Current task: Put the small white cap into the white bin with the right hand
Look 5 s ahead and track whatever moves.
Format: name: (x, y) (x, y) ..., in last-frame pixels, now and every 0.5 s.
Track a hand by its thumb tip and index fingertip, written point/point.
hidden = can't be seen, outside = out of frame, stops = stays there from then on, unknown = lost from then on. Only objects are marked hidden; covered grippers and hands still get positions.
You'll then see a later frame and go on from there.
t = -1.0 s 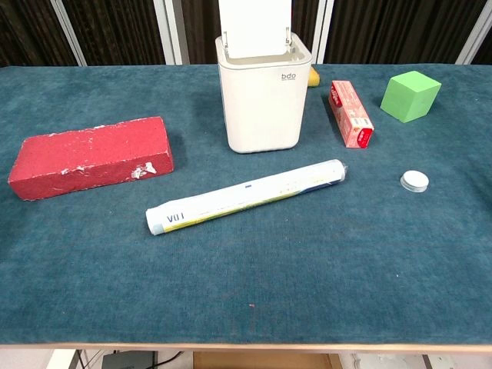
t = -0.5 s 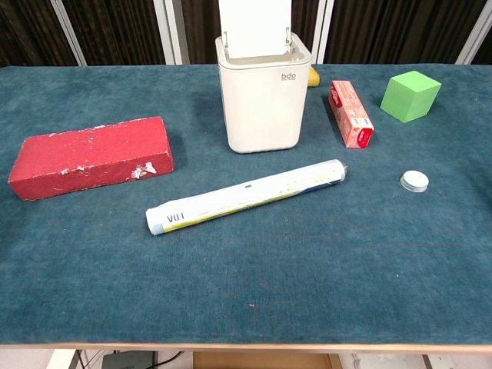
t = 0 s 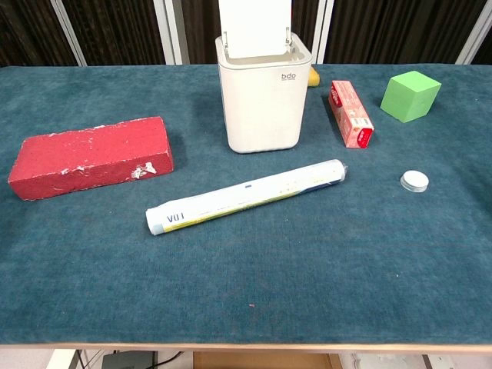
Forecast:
small white cap: (414, 181) (414, 181) (414, 181) (414, 181) (414, 181) (414, 174) (412, 105) (352, 18) (306, 18) (291, 55) hidden
right robot hand: outside (465, 119)/(471, 101) (439, 161)/(436, 141) (426, 184)/(422, 165) (414, 188)/(417, 171) (407, 179)/(423, 165) (406, 111)/(422, 95) (344, 20)/(357, 16) (296, 20)/(312, 10) (292, 40)/(297, 27) (302, 25)/(308, 8)

